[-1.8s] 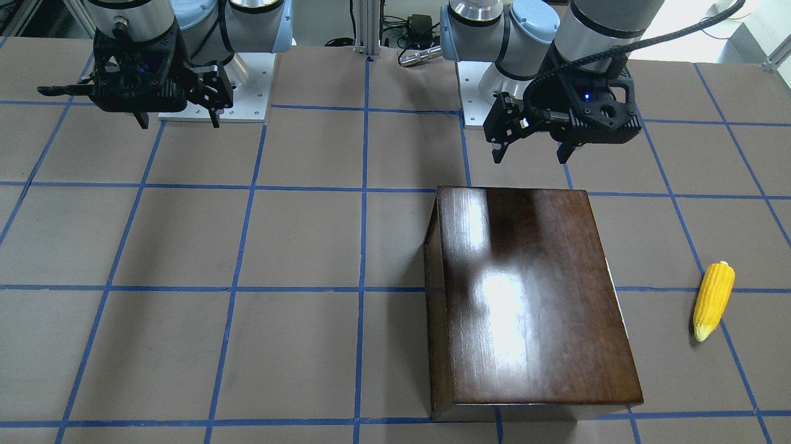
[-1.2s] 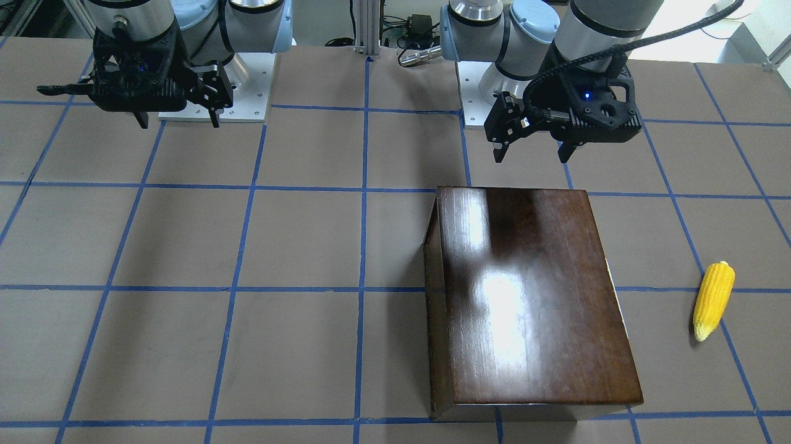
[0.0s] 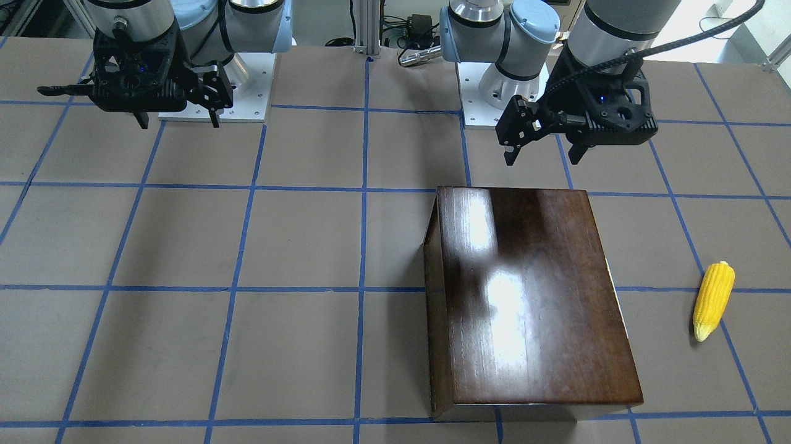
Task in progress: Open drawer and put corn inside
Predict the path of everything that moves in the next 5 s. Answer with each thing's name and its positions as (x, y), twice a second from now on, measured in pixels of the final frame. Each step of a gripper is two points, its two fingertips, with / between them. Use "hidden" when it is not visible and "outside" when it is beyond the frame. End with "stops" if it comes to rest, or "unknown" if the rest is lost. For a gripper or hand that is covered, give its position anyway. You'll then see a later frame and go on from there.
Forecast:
robot's left gripper: (567, 161)/(509, 162) (607, 167)/(551, 170) (687, 181)/(632, 181) (729, 201)/(679, 199) (717, 255)/(672, 255) (698, 280)/(657, 278) (674, 298)/(636, 289) (655, 305)/(617, 292) (646, 308)/(609, 296) (640, 311)/(604, 299) (640, 312)/(604, 300)

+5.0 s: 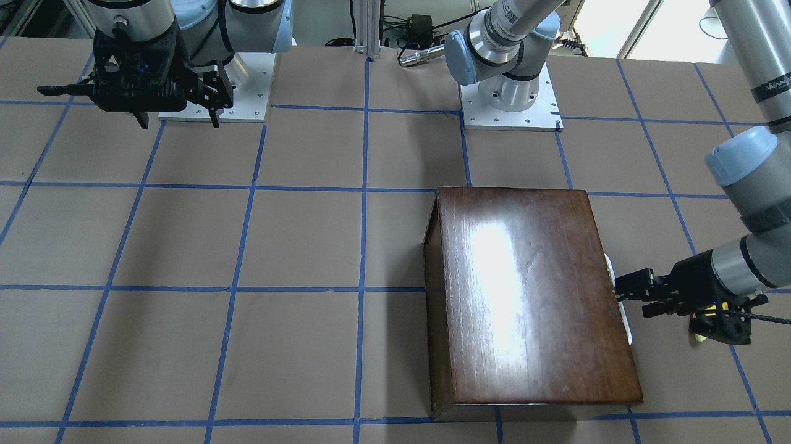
wooden drawer with white handle: (548, 301) (552, 301) (563, 301) (575, 301) (588, 301) (597, 301) (605, 301) (611, 301) stops
robot's left gripper: (640, 312)/(604, 300) (644, 311)/(608, 300) (654, 308)/(619, 298) (670, 302)/(634, 294) (680, 300)/(645, 293) (686, 298)/(651, 292) (695, 295)/(662, 290) (703, 291)/(671, 287) (714, 289)/(681, 285) (749, 276)/(709, 275) (766, 275)/(722, 274)

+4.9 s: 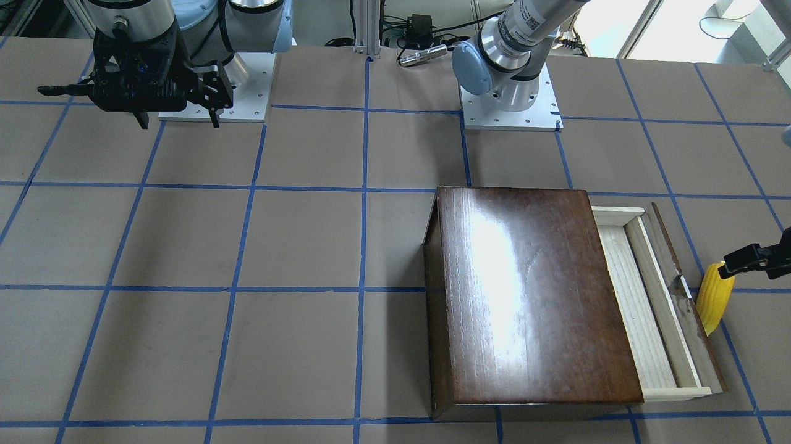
yellow corn cob: (713, 300) (713, 300) (713, 300) (715, 300) (719, 301) (722, 302) (725, 302) (731, 296) (749, 276) (766, 256) (767, 246)
robot's left gripper: (765, 275)/(721, 274) (756, 279)/(714, 275) (739, 289)/(698, 283) (729, 295)/(689, 289) (725, 297)/(686, 291) (716, 297)/(690, 293) (704, 295)/(703, 295) (708, 295)/(706, 295) (728, 283)/(726, 283) (753, 248)/(751, 248) (737, 243)/(735, 243)

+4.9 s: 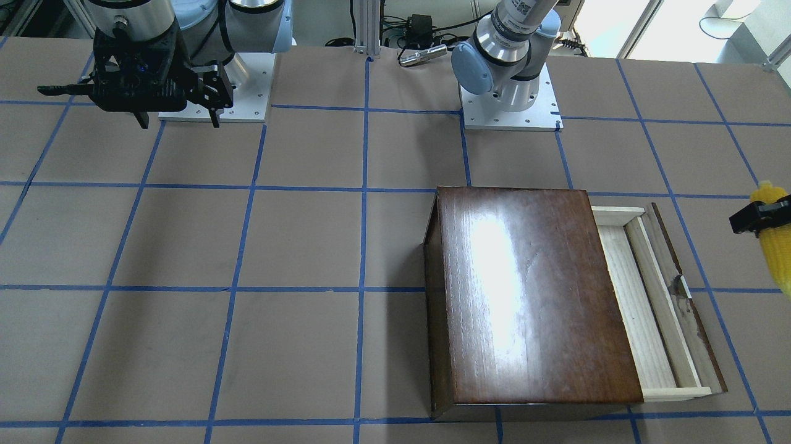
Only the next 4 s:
yellow corn cob: (779, 242) (735, 258) (691, 275) (648, 291) (643, 289) (641, 285) stops
robot's left gripper: (748, 239)/(746, 239) (694, 256)/(691, 255) (655, 263)/(652, 263) (668, 264)/(633, 262) (681, 262)/(630, 258) (674, 237)/(620, 237) (612, 196)/(555, 198) (560, 176)/(501, 175) (555, 174)/(497, 172)

